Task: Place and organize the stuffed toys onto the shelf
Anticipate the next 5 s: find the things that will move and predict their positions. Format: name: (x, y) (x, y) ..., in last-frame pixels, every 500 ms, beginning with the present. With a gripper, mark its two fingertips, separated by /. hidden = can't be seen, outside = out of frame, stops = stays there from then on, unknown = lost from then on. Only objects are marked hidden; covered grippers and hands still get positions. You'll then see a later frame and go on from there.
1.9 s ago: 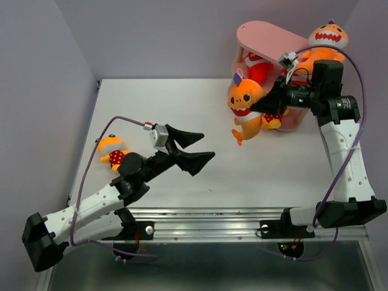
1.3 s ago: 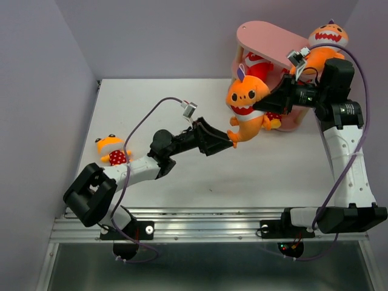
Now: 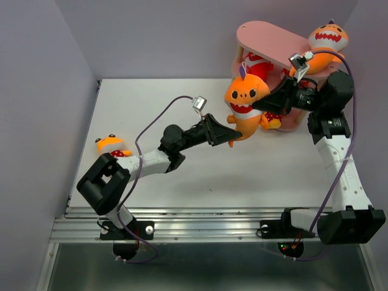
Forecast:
orange shark plush: (246, 104) (245, 102) (245, 56) (253, 47) (260, 46) (266, 44) (266, 47) (265, 50) (269, 52) (269, 53) (266, 52)
robot's left gripper: (241, 133)/(241, 133) (240, 131)/(240, 131) (238, 90)/(237, 92) (253, 68)/(253, 69) (254, 69)/(254, 67) (255, 71)/(255, 69) (262, 72)/(262, 70) (262, 72)/(262, 70) (263, 77)/(263, 75) (262, 78)/(262, 76) (228, 86)/(227, 75)
robot's right gripper: (252, 103)/(252, 102) (253, 103)/(253, 99) (270, 81)/(284, 62) (265, 96)/(280, 80) (272, 95)/(293, 68) (275, 89)/(288, 62) (264, 82)/(271, 59) (265, 75)/(275, 56) (267, 74)/(277, 58) (269, 68)/(269, 68) (266, 66)/(266, 66)

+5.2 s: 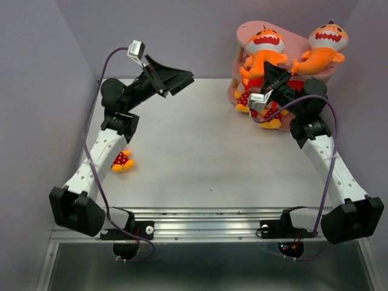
orange shark plush: (265, 52) (268, 27) (269, 20) (273, 25) (275, 26) (274, 27) (275, 30) (284, 33) stops
robot's left gripper: (194, 79)/(193, 74) (180, 112)/(182, 111) (177, 121)/(179, 122) (176, 122)/(178, 123) (177, 123)/(178, 123) (177, 123)/(178, 124) (177, 124)/(178, 124) (177, 123)/(178, 124) (177, 123)/(178, 124) (176, 123)/(178, 124) (168, 116)/(176, 118)
robot's right gripper: (265, 62)/(265, 62) (266, 33)/(266, 33) (264, 26)/(264, 26) (267, 30)/(268, 29) (268, 39)/(268, 34) (270, 44)/(271, 29) (270, 53)/(272, 31) (271, 56)/(274, 35) (270, 63)/(273, 41) (270, 82)/(274, 57) (304, 17)/outside

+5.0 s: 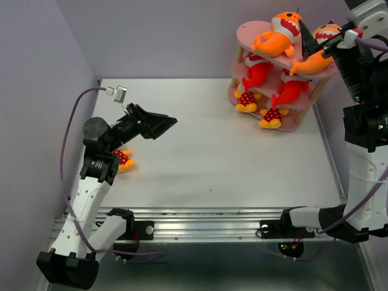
robot's left gripper: (168, 115)/(176, 118) (144, 115)/(161, 118) (123, 131)/(143, 124) (111, 149)/(124, 134) (102, 162)/(113, 145) (128, 142)/(143, 134) (214, 137)/(226, 135) (250, 129)/(255, 124) (259, 124)/(265, 117) (258, 130)/(264, 123) (260, 129)/(264, 123)
robot's right gripper: (304, 17)/outside (301, 27)/(340, 8) (251, 98)/(266, 77) (247, 139)/(257, 119) (247, 141)/(257, 122) (254, 143)/(267, 130) (263, 128)/(282, 118) (270, 114)/(293, 108) (277, 111)/(301, 107) stops

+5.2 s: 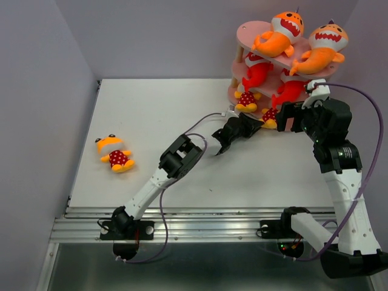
yellow frog plush in polka-dot dress: (273, 113) (272, 110) (268, 110) (264, 109) (262, 106) (261, 103) (261, 100) (260, 102) stops
robot's left gripper: (259, 126)/(262, 122) (259, 118)/(260, 117) (254, 121)/(254, 120) (251, 118)/(251, 117) (249, 115)/(249, 114) (248, 114)/(248, 113) (250, 109)/(250, 108) (249, 111)/(249, 110) (249, 114)/(249, 110) (248, 118)/(250, 109) (246, 120)/(248, 110)

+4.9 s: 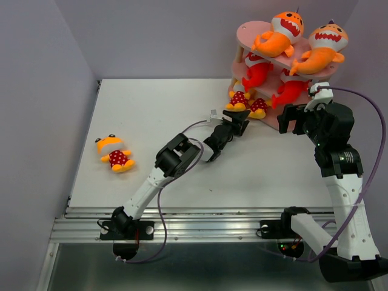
robot's left gripper: (247, 120)/(248, 110) (239, 126)/(240, 116) (229, 112)/(229, 104) (233, 107)/(233, 98) (231, 110)/(232, 100) (235, 110)/(236, 101) (236, 108)/(237, 103) (238, 105)/(238, 101) (237, 103)/(238, 99) (235, 110)/(237, 99) (228, 112)/(230, 100)

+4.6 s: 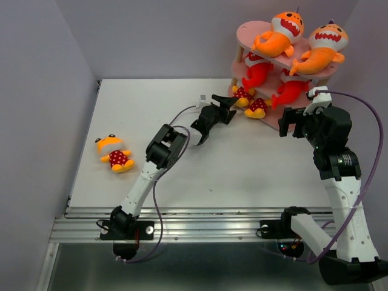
yellow frog plush in polka-dot dress: (115, 153) (115, 153) (115, 153) (115, 153) (115, 153) (128, 149) (154, 139) (196, 150) (227, 163) (231, 161) (235, 160)
robot's left gripper: (234, 110)/(236, 98) (226, 113)/(229, 101) (194, 116)/(211, 113) (115, 151)/(132, 138) (102, 167)/(113, 151) (114, 161)/(117, 158) (134, 147)/(135, 146) (200, 156)/(201, 156) (219, 166)/(219, 165) (224, 166)/(224, 164) (227, 163)/(227, 162)
robot's right gripper: (279, 118)/(304, 115) (281, 119)/(305, 115) (254, 150)/(265, 136) (246, 150)/(253, 138) (246, 150)/(253, 136) (247, 151)/(254, 136) (248, 153)/(256, 138) (244, 134)/(251, 123) (246, 124)/(252, 119) (244, 141)/(252, 136) (240, 152)/(243, 151)

